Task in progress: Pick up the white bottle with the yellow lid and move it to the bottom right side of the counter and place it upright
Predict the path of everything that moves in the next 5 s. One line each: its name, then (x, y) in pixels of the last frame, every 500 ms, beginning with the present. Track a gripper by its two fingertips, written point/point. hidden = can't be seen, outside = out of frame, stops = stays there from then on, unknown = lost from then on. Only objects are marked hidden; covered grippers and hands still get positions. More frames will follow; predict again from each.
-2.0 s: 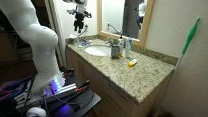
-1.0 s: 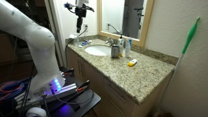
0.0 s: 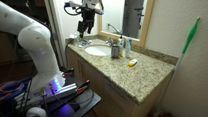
gripper: (82, 38)/(89, 34) (92, 51)/(102, 47) (97, 52)/(108, 50) (103, 54)/(114, 53) (114, 53)/(126, 55) (119, 55)/(130, 58) (121, 57)/(131, 61) (125, 58)/(134, 62) (125, 58)/(134, 62) (125, 59)/(134, 64) (125, 61)/(134, 65)

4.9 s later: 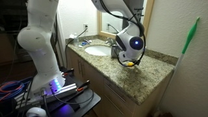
white bottle with yellow lid: (132, 63) (132, 63) (133, 63) (131, 63) (129, 62) (129, 61) (125, 53) (124, 55) (119, 49) (120, 53) (120, 57)
gripper: (125, 60)/(134, 65) (127, 62)/(134, 65) (130, 63)/(134, 65) (130, 64)/(133, 66) (124, 65)/(127, 67) (125, 64)/(129, 66) (123, 54)/(126, 57) (121, 55)/(124, 57) (117, 44)/(119, 47) (117, 50)/(119, 52) (119, 55)/(120, 57)

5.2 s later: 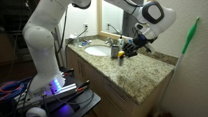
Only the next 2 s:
white bottle with yellow lid: (121, 58) (124, 65) (123, 71) (125, 71) (125, 70)
gripper: (119, 56)/(120, 59) (123, 63)/(124, 65) (121, 67)/(122, 70) (123, 67)/(124, 70) (124, 67)/(125, 71)

